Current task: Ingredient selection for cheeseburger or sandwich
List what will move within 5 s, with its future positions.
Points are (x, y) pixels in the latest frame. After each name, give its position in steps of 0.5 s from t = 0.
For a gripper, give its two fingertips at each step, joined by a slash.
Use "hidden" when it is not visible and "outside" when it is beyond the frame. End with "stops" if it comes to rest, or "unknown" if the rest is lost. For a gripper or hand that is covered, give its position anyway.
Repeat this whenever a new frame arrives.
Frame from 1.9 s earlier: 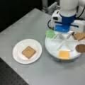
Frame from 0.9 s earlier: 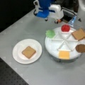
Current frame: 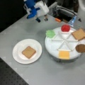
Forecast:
green lettuce leaf: (50, 34) (50, 34) (50, 34) (50, 34) (50, 34) (50, 34) (50, 34) (51, 34) (51, 34) (51, 33) (52, 33)
gripper: (40, 22)/(46, 21) (42, 25)/(47, 22) (43, 27)/(48, 23) (44, 30)/(47, 24) (46, 31)/(48, 25) (47, 32)/(49, 25) (48, 33)/(50, 26) (48, 33)/(50, 26) (48, 33)/(51, 27) (49, 32)/(50, 28) (49, 31)/(49, 30)

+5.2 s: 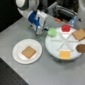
green lettuce leaf: (52, 32) (52, 32) (51, 31) (47, 28) (44, 29) (38, 31) (33, 34) (29, 37) (26, 41) (26, 46) (25, 48)
gripper: (49, 30)/(49, 30) (49, 31)/(49, 30) (48, 29)/(48, 29) (44, 27)/(44, 27) (40, 27)/(40, 27) (35, 28)/(35, 28) (29, 32)/(30, 31) (26, 35)/(26, 35) (23, 39)/(23, 39) (23, 44)/(23, 44) (23, 46)/(23, 46)

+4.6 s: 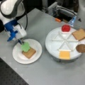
green lettuce leaf: (25, 47) (25, 49) (26, 49) (26, 49) (26, 49) (26, 49) (27, 49) (28, 50) (27, 50) (28, 51) (29, 52)
gripper: (23, 44)/(23, 44) (23, 46)/(23, 46) (23, 47)/(23, 47) (23, 47)/(23, 47) (23, 47)/(24, 47) (24, 47)/(24, 47) (24, 47)/(24, 47) (25, 47)/(25, 47) (25, 47)/(25, 47) (24, 47)/(25, 47) (23, 48)/(26, 47)

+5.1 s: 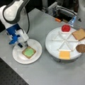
gripper: (23, 48)/(27, 47) (22, 46)/(27, 46) (23, 41)/(28, 41) (30, 36)/(36, 36) (38, 30)/(45, 33) (47, 28)/(56, 31) (56, 27)/(66, 32) (58, 28)/(68, 33) (59, 30)/(70, 35) (61, 31)/(71, 36) (60, 32)/(70, 37)

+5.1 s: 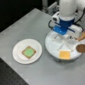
gripper: (60, 33)/(70, 38) (61, 35)/(71, 40) (61, 36)/(71, 42) (60, 38)/(70, 43) (60, 38)/(70, 43) (60, 38)/(70, 43) (60, 37)/(70, 43) (60, 37)/(70, 43) (60, 38)/(69, 43) stops

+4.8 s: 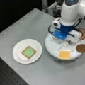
brown burger patty: (81, 48) (81, 48) (81, 48) (81, 48) (81, 48) (81, 48) (82, 47) (82, 45) (82, 43) (82, 40) (82, 39)
yellow cheese slice: (65, 55) (65, 55) (65, 55) (65, 55) (65, 55) (65, 55) (67, 55) (70, 55) (72, 54) (75, 53) (76, 52)
gripper: (59, 38)/(69, 43) (59, 38)/(69, 43) (59, 38)/(69, 43) (60, 38)/(70, 43) (61, 39)/(71, 43) (61, 40)/(72, 43) (60, 40)/(71, 43) (59, 40)/(71, 42) (59, 41)/(71, 41) (59, 41)/(70, 40) (60, 42)/(70, 40)

